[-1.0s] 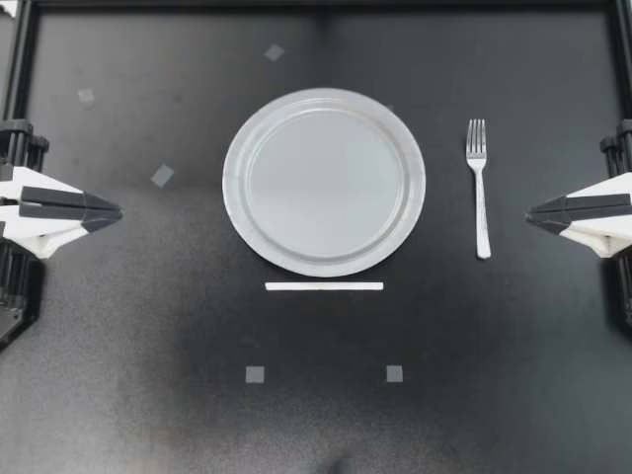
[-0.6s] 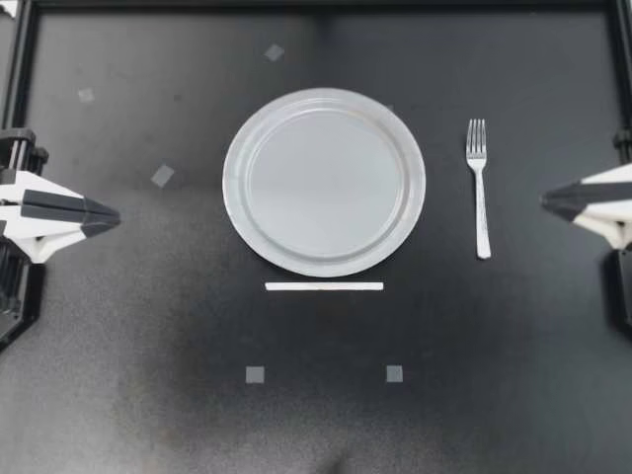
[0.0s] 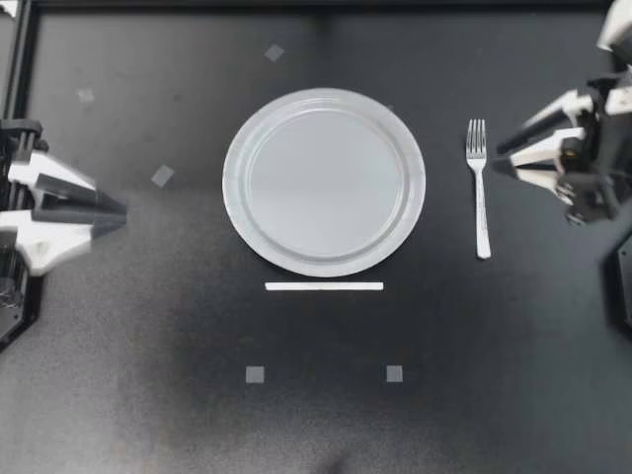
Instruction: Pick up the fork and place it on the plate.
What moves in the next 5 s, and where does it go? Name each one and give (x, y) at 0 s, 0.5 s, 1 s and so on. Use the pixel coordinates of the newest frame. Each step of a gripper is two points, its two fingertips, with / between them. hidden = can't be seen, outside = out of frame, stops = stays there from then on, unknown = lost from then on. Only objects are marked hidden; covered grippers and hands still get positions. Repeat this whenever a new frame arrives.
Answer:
silver fork: (479, 186) (479, 186) (479, 186) (479, 186) (442, 152) (381, 95) (328, 79) (288, 125) (248, 170) (225, 182) (207, 187)
robot's left gripper: (117, 200)/(113, 233) (123, 199)/(119, 244) (128, 205)/(125, 248) (128, 214)/(124, 256) (126, 232)/(120, 275) (125, 234)/(120, 276) (136, 170)/(124, 266) (203, 170)/(193, 262) (208, 176)/(199, 263) (208, 221)/(206, 232) (188, 228)/(186, 240)
robot's right gripper: (499, 166)/(509, 142) (476, 187)/(512, 165) (463, 184)/(502, 168) (463, 192)/(503, 177) (472, 190)/(501, 179) (470, 171)/(474, 170) (265, 65)/(267, 58) (260, 150)/(261, 143) (248, 192)/(248, 184) (242, 198)/(242, 191) (257, 247)/(261, 146)

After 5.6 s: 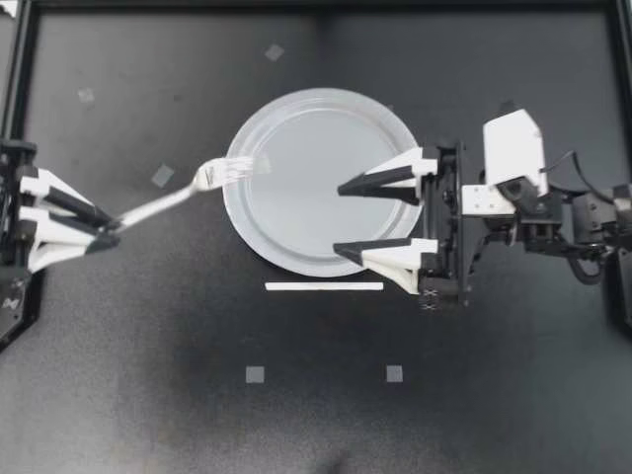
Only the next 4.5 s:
silver fork: (185, 193) (181, 193) (188, 209) (196, 224) (194, 229) (202, 231) stops
robot's left gripper: (107, 230)/(107, 240) (111, 219)/(114, 226) (128, 234)/(132, 241) (136, 248)/(140, 254) (140, 259)/(145, 265) (143, 247)/(162, 274) (183, 215)/(194, 252) (163, 242)/(159, 288) (106, 251)/(103, 294) (87, 248)/(83, 292)
robot's right gripper: (344, 253)/(351, 176) (334, 266)/(343, 195) (333, 268)/(343, 198) (336, 271)/(345, 201) (335, 272)/(345, 204) (336, 275)/(346, 208) (334, 283)/(341, 213) (417, 298)/(425, 228) (535, 311)/(541, 245) (562, 303)/(563, 237)

